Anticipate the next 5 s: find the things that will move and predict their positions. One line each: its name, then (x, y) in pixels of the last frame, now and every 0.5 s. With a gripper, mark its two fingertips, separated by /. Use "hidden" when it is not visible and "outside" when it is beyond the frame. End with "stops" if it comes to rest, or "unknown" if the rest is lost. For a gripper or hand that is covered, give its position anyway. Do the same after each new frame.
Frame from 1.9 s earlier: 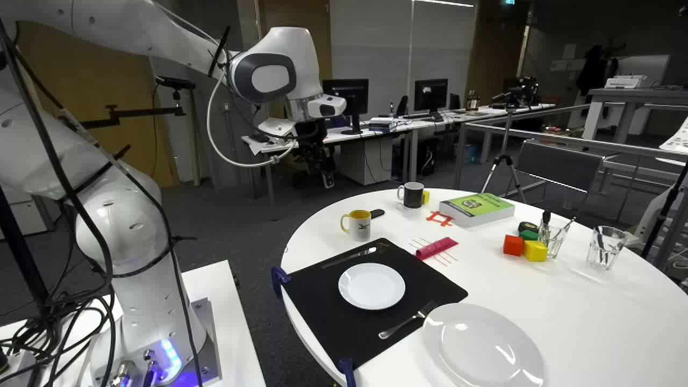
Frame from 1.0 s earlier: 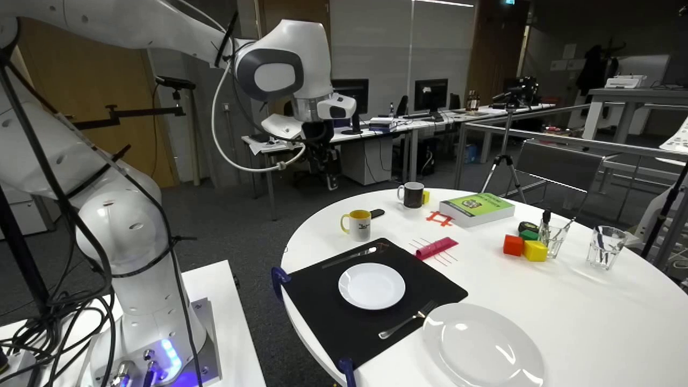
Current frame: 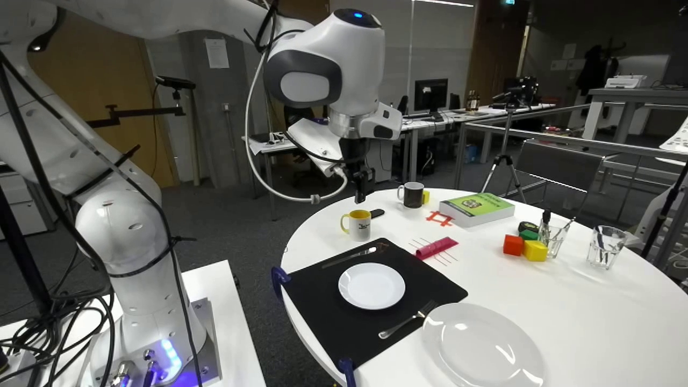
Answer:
gripper: (360, 202)/(339, 179) (360, 202)/(339, 179) (360, 202)/(339, 179) (360, 202)/(339, 179) (361, 202)/(339, 179) (379, 217)/(357, 191) (405, 242)/(379, 214) (416, 266)/(389, 237) (414, 283)/(389, 254) (408, 291)/(383, 264) (404, 295)/(380, 269)

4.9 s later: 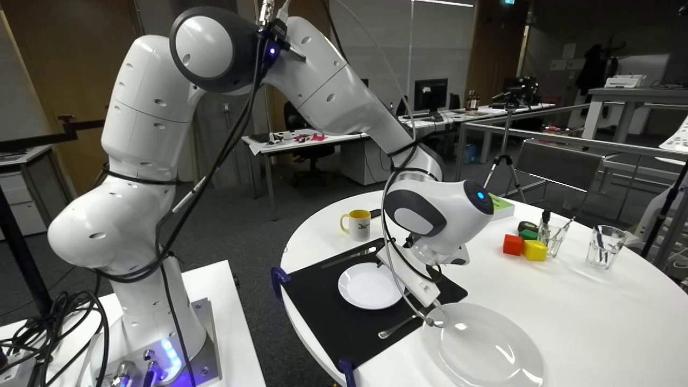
small white plate: (372, 286) (372, 286) (372, 286) (372, 286) (372, 286) (372, 286) (368, 284) (361, 280) (357, 275) (354, 271) (353, 266)
gripper: (404, 295)/(380, 269) (403, 300)/(379, 274) (403, 301)/(379, 275) (404, 308)/(380, 281) (405, 308)/(382, 282) (402, 305)/(381, 279) (397, 300)/(378, 276) (387, 293)/(379, 283) (377, 285)/(376, 284) (377, 285)/(376, 284) (376, 275)/(375, 274)

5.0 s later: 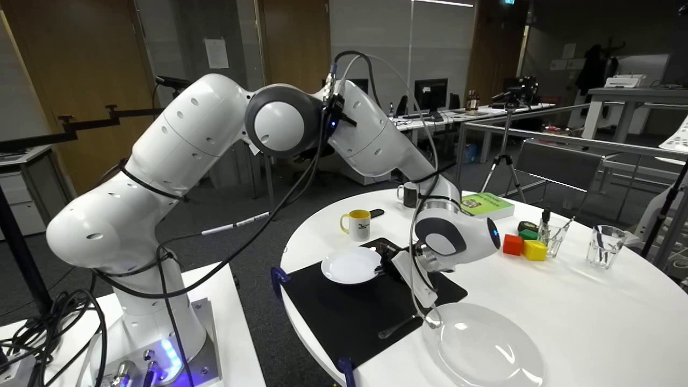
small white plate: (353, 266) (352, 254) (343, 245) (341, 243) (342, 238) (348, 230) (356, 227) (362, 227) (356, 232) (349, 236) (342, 237)
yellow and white mug: (358, 225) (358, 225) (358, 225) (358, 225) (359, 224) (365, 220) (371, 216) stops
gripper: (376, 275)/(375, 274) (375, 261)/(374, 260) (364, 251)/(363, 250) (363, 249)/(362, 248) (362, 245)/(361, 244) (366, 239)/(365, 238) (373, 237)/(372, 236) (379, 236)/(379, 235) (378, 238)/(378, 237) (366, 246)/(366, 245) (357, 245)/(357, 245)

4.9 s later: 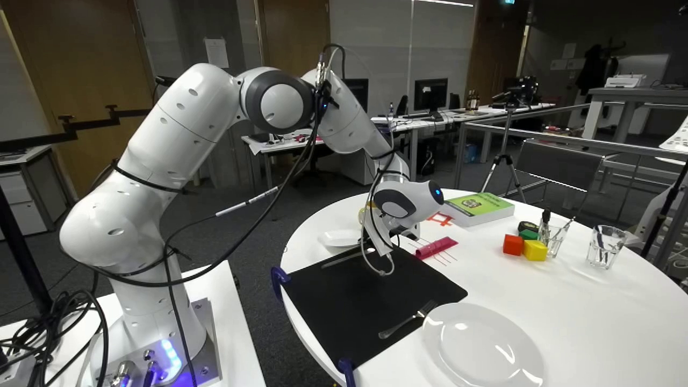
gripper: (360, 245)/(360, 245) (354, 244)/(354, 243) (352, 241)/(352, 240) (353, 240)/(353, 239) (356, 241)/(355, 240) (354, 240)/(353, 239) (350, 241)/(350, 240) (349, 241)/(348, 240) (354, 246)/(345, 233) (359, 247)/(346, 227) (364, 245)/(350, 225)

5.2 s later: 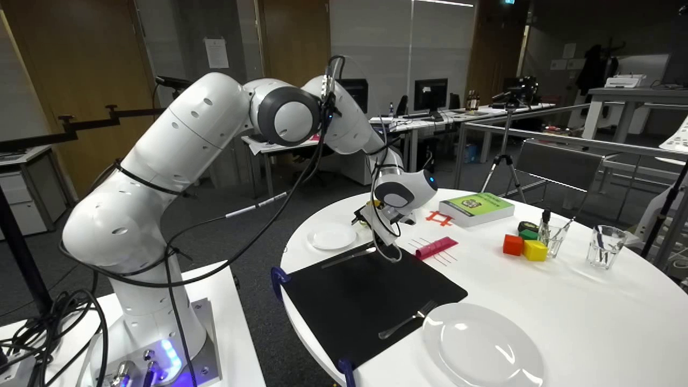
gripper: (368, 245)/(353, 226) (378, 244)/(361, 227) (391, 252)/(372, 235) (411, 263)/(390, 245) (437, 280)/(414, 257) (455, 298)/(437, 265) (467, 330)/(456, 286) (465, 362)/(461, 308) (457, 386)/(455, 329) outside/(451, 337) outside/(448, 337)

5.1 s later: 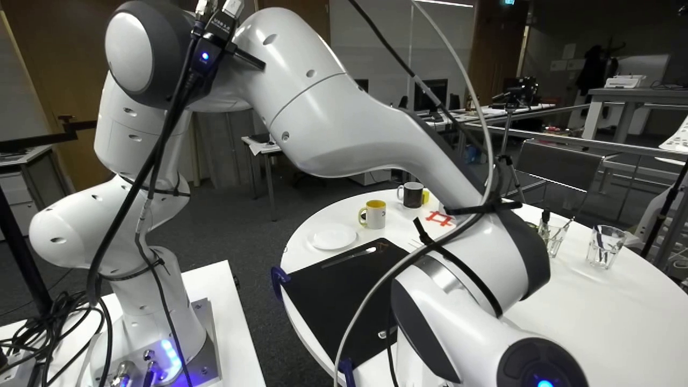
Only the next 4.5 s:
gripper: outside/(447, 336) outside/(447, 337) outside/(460, 340) outside/(469, 343) outside/(474, 345) outside/(476, 354) outside/(474, 355) outside/(472, 360) stops

